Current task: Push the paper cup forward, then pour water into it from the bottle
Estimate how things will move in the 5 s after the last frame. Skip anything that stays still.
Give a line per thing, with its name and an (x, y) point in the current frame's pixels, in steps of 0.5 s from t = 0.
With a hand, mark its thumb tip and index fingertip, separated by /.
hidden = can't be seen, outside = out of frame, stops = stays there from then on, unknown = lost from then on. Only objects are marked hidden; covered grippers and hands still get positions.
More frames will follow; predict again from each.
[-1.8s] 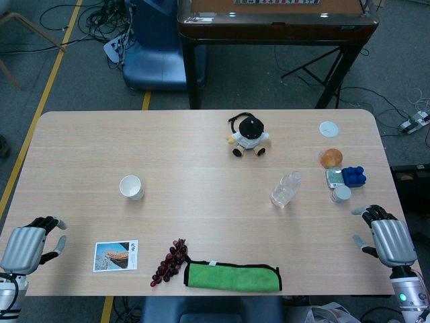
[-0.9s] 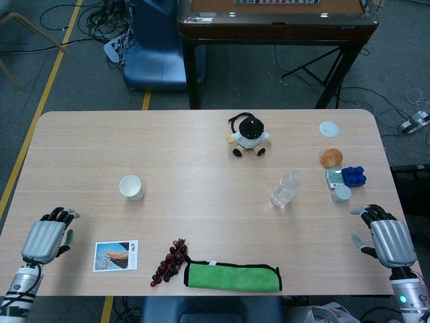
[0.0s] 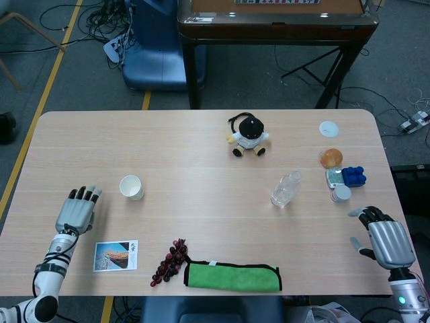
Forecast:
white paper cup: (132, 188) (132, 188) (132, 188) (138, 187) (149, 186) (159, 184) (168, 184) (181, 186) (192, 189) (202, 192) (211, 193)
left robot hand: (93, 213)/(101, 190) (100, 210)/(108, 187) (108, 207)/(115, 184) (119, 207)/(126, 185) (132, 205)/(139, 185) (143, 203)/(150, 183) (153, 202)/(160, 183) (164, 204)/(173, 185) (175, 208)/(183, 188) (185, 213)/(194, 193) (193, 216)/(203, 198)

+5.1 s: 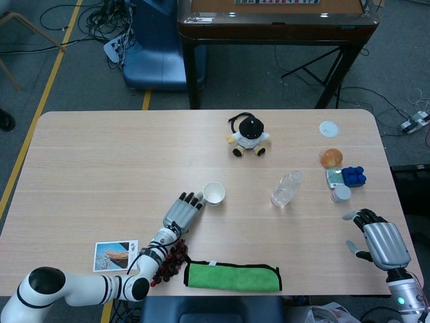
left robot hand: (195, 217)/(206, 199) (187, 214)/(197, 195) (153, 214)/(164, 192) (104, 225)/(114, 200) (72, 240)/(77, 209) (61, 248)/(64, 216) stops
right robot hand: (347, 241)/(343, 218) (347, 241)/(343, 218) (344, 240)/(341, 216) (336, 236)/(335, 208) (324, 225)/(327, 195) (318, 211)/(323, 180) (307, 202)/(315, 169) (294, 200)/(301, 167) (282, 203)/(288, 171) (275, 205)/(278, 175) (272, 203)/(274, 178)

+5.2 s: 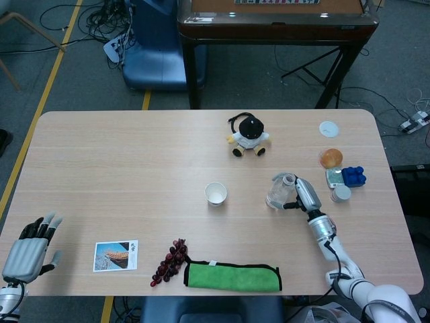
clear plastic water bottle: (280, 192) (280, 188) (275, 177) (262, 171) (251, 169) (244, 169) (242, 168) (245, 167) (249, 167) stops
right robot hand: (271, 203)/(273, 179) (269, 197)/(273, 178) (264, 188)/(267, 166) (257, 182)/(256, 159) (250, 179)/(244, 156) (244, 177)/(236, 157) (241, 175)/(233, 156) (242, 175)/(234, 155) (245, 176)/(237, 155) stops

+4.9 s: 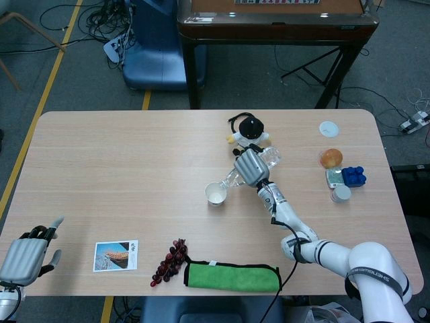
clear plastic water bottle: (252, 168) (253, 167) (254, 165) (255, 164) (256, 164) (259, 169) (258, 174) (260, 180) (264, 186) (269, 189) (269, 191)
right robot hand: (247, 177)/(237, 156) (247, 177)/(237, 157) (247, 176)/(238, 156) (249, 175)/(239, 155) (249, 175)/(240, 155) (253, 178)/(246, 157) (255, 184)/(250, 160) (255, 192)/(254, 168) (256, 197)/(257, 174) (258, 198)/(262, 178) (258, 200)/(262, 180)

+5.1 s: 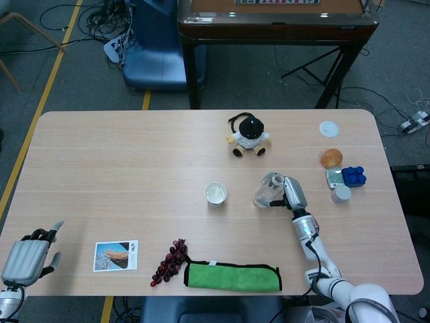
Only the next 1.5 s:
right robot hand: (258, 200)/(262, 180) (260, 203)/(262, 174) (269, 207)/(271, 172) (295, 215)/(297, 178)

